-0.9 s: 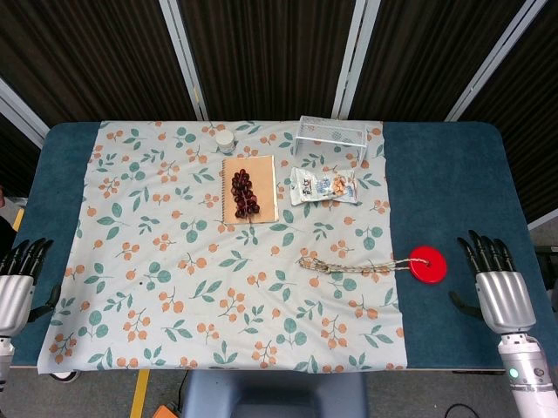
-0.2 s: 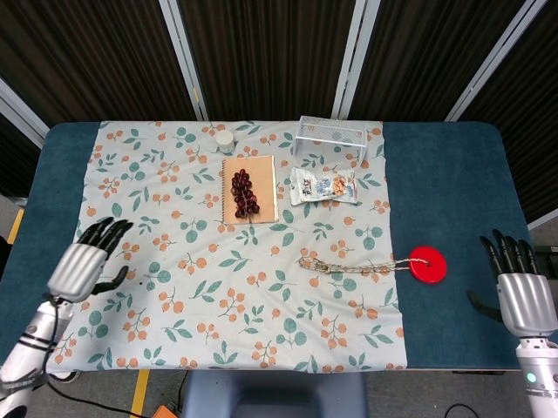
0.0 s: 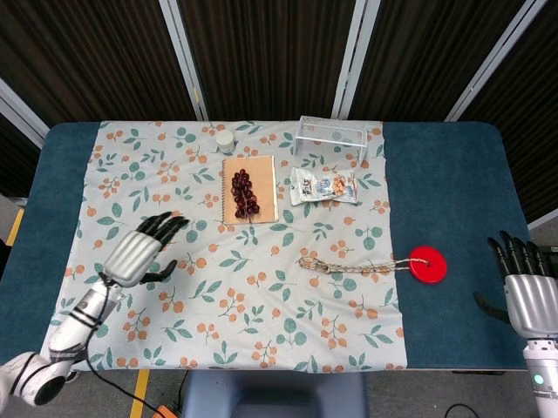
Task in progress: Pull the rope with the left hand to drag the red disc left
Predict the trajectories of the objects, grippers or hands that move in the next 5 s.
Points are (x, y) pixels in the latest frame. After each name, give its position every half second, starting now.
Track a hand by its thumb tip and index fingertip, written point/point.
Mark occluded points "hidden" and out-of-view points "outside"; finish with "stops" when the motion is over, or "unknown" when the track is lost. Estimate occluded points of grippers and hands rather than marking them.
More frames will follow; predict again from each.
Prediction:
red disc: (428, 264) (428, 264) (428, 264) (428, 264) (428, 264) (428, 264) (408, 265) (318, 267) (175, 275) (140, 277) (139, 278)
braided beige rope: (354, 266) (354, 266) (354, 266) (354, 266) (354, 266) (353, 266) (332, 264) (242, 256) (91, 263) (75, 264) (97, 273)
left robot hand: (175, 260)/(188, 220) (254, 266)/(275, 233) (288, 276)/(311, 246) (296, 279)/(320, 254) (300, 274)/(316, 258) (300, 269)/(308, 259) (280, 263)/(284, 255) (184, 250)/(189, 239) outside (49, 237)/(43, 226) (87, 265)/(85, 222)
right robot hand: (475, 293)/(488, 238) (493, 295)/(512, 240) (507, 299)/(532, 245) (522, 305)/(551, 250) (527, 307)/(556, 252) (524, 306)/(555, 251) (518, 303)/(547, 248) (502, 297)/(525, 244) (487, 295)/(505, 242) (481, 296)/(499, 243) (482, 297)/(501, 243)

